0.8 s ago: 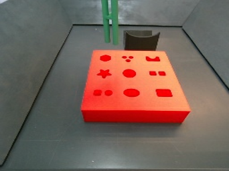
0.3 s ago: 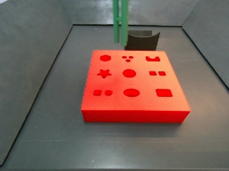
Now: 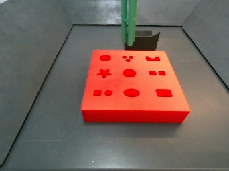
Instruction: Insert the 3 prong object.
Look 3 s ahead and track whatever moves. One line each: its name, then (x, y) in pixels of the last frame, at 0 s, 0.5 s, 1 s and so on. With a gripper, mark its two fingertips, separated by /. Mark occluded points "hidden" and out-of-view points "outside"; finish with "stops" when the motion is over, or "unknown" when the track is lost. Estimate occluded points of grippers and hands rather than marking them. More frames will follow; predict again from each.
green three-prong peg: (130, 10) (140, 13) (131, 16) (131, 23) (130, 30) (129, 40) (128, 46)
gripper: outside outside outside (141, 6)/(127, 4) (136, 19)/(123, 17) (134, 31)/(121, 28) (135, 38)/(123, 34)

